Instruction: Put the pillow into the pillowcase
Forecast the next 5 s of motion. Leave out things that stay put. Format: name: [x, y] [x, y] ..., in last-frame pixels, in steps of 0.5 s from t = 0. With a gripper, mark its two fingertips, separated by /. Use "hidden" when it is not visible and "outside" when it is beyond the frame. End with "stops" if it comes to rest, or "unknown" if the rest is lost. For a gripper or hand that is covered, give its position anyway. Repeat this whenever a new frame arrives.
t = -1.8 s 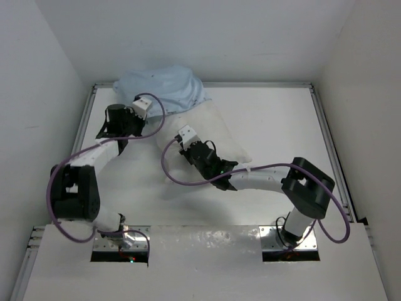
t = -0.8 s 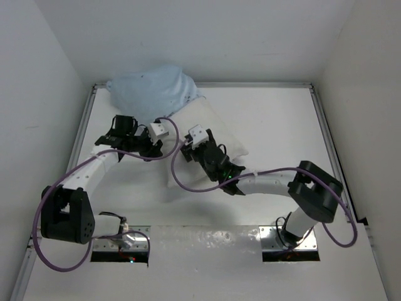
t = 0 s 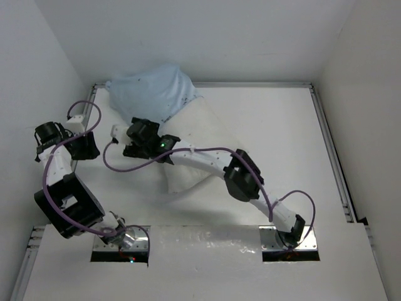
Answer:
white pillow: [179, 127] [180, 127] [147, 158] [155, 162] [176, 151] [173, 153] [167, 150] [166, 144] [165, 141] [164, 145] [167, 149]
light blue pillowcase: [153, 98] [152, 99] [130, 109] [127, 119] [134, 121] [131, 121] [132, 117] [133, 115] [133, 115] [133, 118] [132, 120]
robot's left gripper: [89, 152]/[100, 152] [91, 153]/[100, 153] [76, 155]/[86, 153] [59, 126]/[70, 126] [142, 127]/[151, 132] [131, 129]/[143, 135] [144, 136]/[145, 137] [158, 141]/[159, 142] [170, 143]/[170, 144] [149, 148]/[155, 162] [180, 117]/[189, 132]
robot's right gripper: [142, 145]/[148, 124] [161, 141]/[161, 140] [136, 138]/[136, 138] [166, 132]/[167, 132] [205, 129]/[220, 125] [189, 143]/[204, 127] [173, 152]/[173, 152] [185, 121]/[185, 121] [178, 128]/[181, 127] [187, 153]/[205, 138] [211, 148]/[227, 137]

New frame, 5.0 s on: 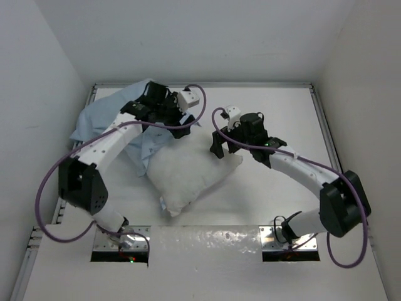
white pillow: [167, 149] [165, 150] [163, 148] [167, 140] [170, 140] [169, 142] [167, 138] [166, 135] [169, 136] [169, 134] [167, 130]
light blue pillowcase: [132, 120] [132, 119] [139, 114] [150, 109] [150, 107] [153, 105] [157, 102] [159, 101] [160, 101] [158, 100] [157, 97]
robot's left gripper: [180, 117]/[189, 132] [183, 126]/[184, 127] [200, 139]/[200, 140] [198, 142]/[198, 144] [154, 130]/[168, 149] [137, 147]/[148, 157] [129, 140]/[143, 150] [119, 138]/[129, 143] [123, 149]/[135, 156] [129, 144]/[130, 145] [109, 142]/[123, 147]
robot's right gripper: [211, 148]/[227, 137] [205, 153]/[205, 152] [188, 146]/[189, 145] [205, 132]/[206, 132] [208, 138]/[230, 132] [194, 193]/[196, 169] [186, 188]/[183, 167] [200, 144]/[214, 125] [206, 140]/[219, 129] [195, 134]/[205, 126] [197, 124]/[198, 123]

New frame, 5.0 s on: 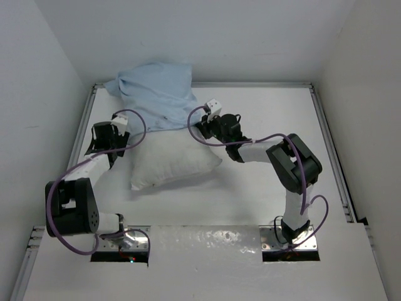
white pillow: [167, 130] [167, 130] [161, 118] [154, 89] [155, 78] [118, 109] [81, 137] [116, 138] [127, 133] [137, 132] [196, 147]
light blue pillowcase: [157, 97] [157, 97] [158, 101] [160, 106] [169, 106] [149, 107] [118, 101] [137, 97] [160, 98] [174, 97] [200, 108]
robot's left gripper: [107, 142]/[120, 146] [118, 136]/[131, 141] [123, 131]/[123, 131] [94, 70]/[96, 70] [92, 43]/[93, 44] [102, 59]/[103, 59] [102, 82]/[103, 83] [107, 79]/[108, 80] [131, 80]/[131, 80] [139, 87]/[140, 88] [154, 91]/[172, 111]
robot's right gripper: [197, 123]/[198, 123] [199, 124]/[199, 124] [206, 120]/[207, 120] [225, 66]/[226, 66] [229, 46]/[230, 46] [241, 34]/[241, 34] [211, 81]/[212, 81] [157, 134]/[169, 116] [124, 119]/[140, 98] [137, 94]/[138, 94] [238, 136]/[238, 136]

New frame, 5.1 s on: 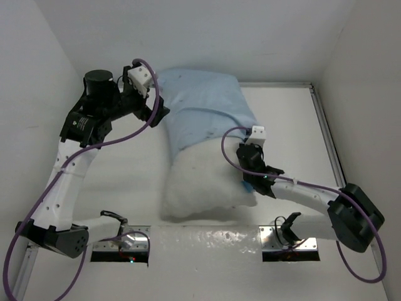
white pillow: [207, 150] [210, 154] [207, 154] [207, 155] [203, 150] [198, 144] [193, 139] [188, 139] stops
light blue pillowcase: [205, 110] [213, 111] [213, 112] [213, 113] [201, 111] [187, 109] [175, 108] [169, 105] [168, 105] [166, 104] [161, 109]
robot's left gripper: [151, 90]/[170, 110] [163, 147]/[173, 160] [181, 137]/[188, 149] [187, 143]/[188, 144] [180, 140]/[180, 141] [189, 148]/[189, 149] [173, 150]/[177, 161] [157, 152]/[166, 167] [157, 158]/[160, 162] [157, 151]/[157, 152] [164, 150]/[165, 151]
robot's right gripper: [246, 146]/[246, 146] [247, 154]/[249, 154] [240, 149]/[261, 143] [210, 172]/[229, 160] [218, 148]/[218, 148] [228, 122]/[229, 122] [206, 134]/[225, 132] [229, 132]/[245, 125] [226, 134]/[239, 128] [219, 124]/[225, 122] [226, 123]/[226, 123]

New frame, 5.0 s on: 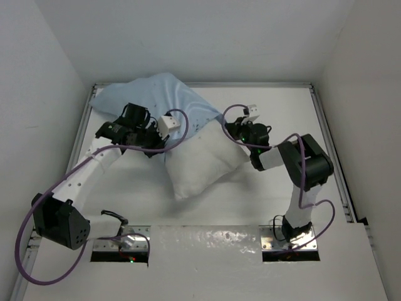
white pillow: [187, 137] [198, 108] [201, 100] [195, 80] [200, 72] [203, 76] [202, 79] [198, 93] [195, 95] [111, 133] [113, 133]
light blue pillowcase: [160, 109] [170, 106] [189, 135] [190, 114] [198, 107] [203, 116] [200, 120] [198, 107] [195, 90] [112, 126] [113, 127]
robot's left gripper: [164, 150]/[165, 151] [156, 88]/[156, 89] [136, 76]/[137, 77] [123, 60]/[125, 61] [146, 95]/[147, 96] [136, 67]/[138, 68] [135, 45]/[136, 45] [121, 37]/[123, 38] [109, 21]/[111, 22] [54, 27]/[57, 28] [120, 28]/[122, 28]
robot's right gripper: [226, 123]/[226, 123] [252, 104]/[252, 103] [268, 80]/[269, 80] [270, 78]/[271, 78] [260, 76]/[260, 76] [273, 48]/[274, 48] [282, 42]/[282, 42] [284, 33]/[285, 33] [292, 19]/[293, 19] [310, 25]/[310, 24] [236, 83]/[236, 83]

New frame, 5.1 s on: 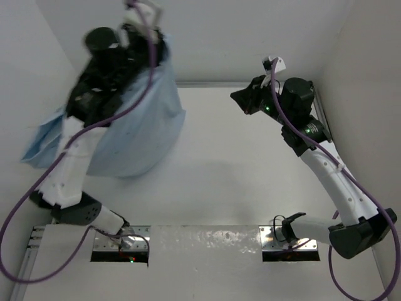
white pillow: [120, 129] [178, 157] [192, 171] [188, 169] [174, 159] [166, 157] [166, 157] [164, 157] [166, 154] [162, 157] [164, 152]
light blue pillowcase: [120, 124] [182, 157] [195, 171] [191, 169] [175, 158] [166, 156] [165, 156] [164, 156] [168, 152] [165, 157] [165, 151]
robot's left gripper: [169, 37]/[171, 38] [252, 112]/[265, 140] [189, 89]/[211, 109] [186, 139]/[199, 155] [162, 126]/[171, 135] [217, 117]/[227, 138] [226, 133]/[235, 151] [234, 136]/[234, 137] [234, 126]/[234, 127] [231, 128]/[232, 129] [239, 127]/[239, 128]
robot's right gripper: [233, 93]/[233, 93] [244, 128]/[246, 127] [244, 115]/[259, 114] [260, 158]/[277, 157] [234, 169]/[242, 168] [247, 158]/[255, 159] [249, 165]/[258, 167] [240, 160]/[251, 161] [223, 141]/[230, 143] [211, 147]/[219, 143] [220, 130]/[221, 130]

